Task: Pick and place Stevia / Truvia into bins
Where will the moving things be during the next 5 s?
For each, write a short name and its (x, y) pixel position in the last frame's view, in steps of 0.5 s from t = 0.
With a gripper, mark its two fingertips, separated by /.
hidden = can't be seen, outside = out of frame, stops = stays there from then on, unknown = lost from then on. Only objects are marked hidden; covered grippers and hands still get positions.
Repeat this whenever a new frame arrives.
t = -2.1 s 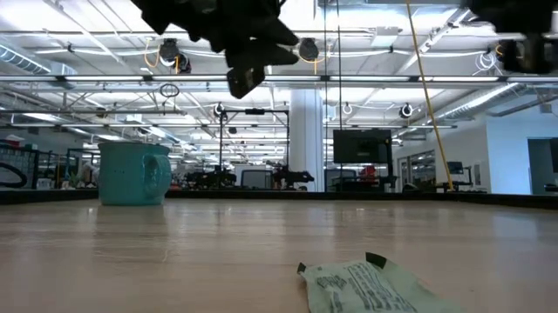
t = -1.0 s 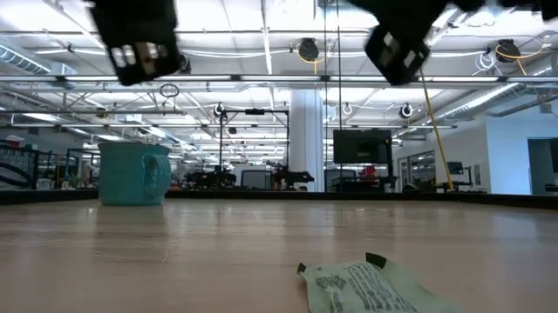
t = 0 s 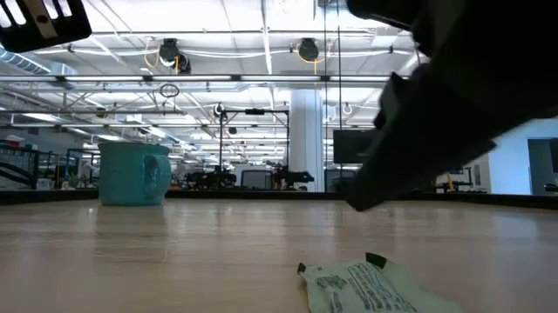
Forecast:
pale green sweetener packet: (377, 294) (369, 294) (365, 294) (365, 294) (295, 303) (293, 245) (466, 131) hidden hidden hidden hidden
robot's left gripper: outside outside outside (117, 5)/outside (117, 8)/outside (117, 8)/outside (135, 15)/outside (195, 49)/(197, 26) (206, 56)/(207, 36) (207, 57)/(206, 38) outside
robot's right gripper: (362, 205)/(349, 221) (372, 280)/(359, 275) (331, 221)/(328, 239) (355, 255)/(344, 259) outside outside (440, 117)/(440, 117) outside outside outside outside

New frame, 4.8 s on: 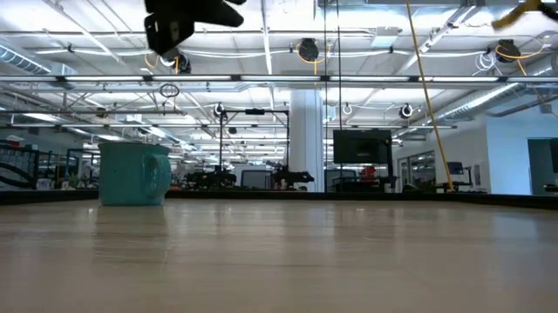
robot's left gripper: (240, 22)/(243, 1) outside outside outside (141, 17)/(138, 5) (144, 39)/(140, 27) (147, 89)/(147, 78) (146, 95)/(146, 85) (145, 103)/(144, 96) stops
robot's right gripper: outside (508, 8)/(501, 18) (478, 1)/(473, 8) outside (482, 16)/(477, 20) (467, 17)/(462, 21) (446, 83)/(444, 85) (451, 86)/(448, 87) stops

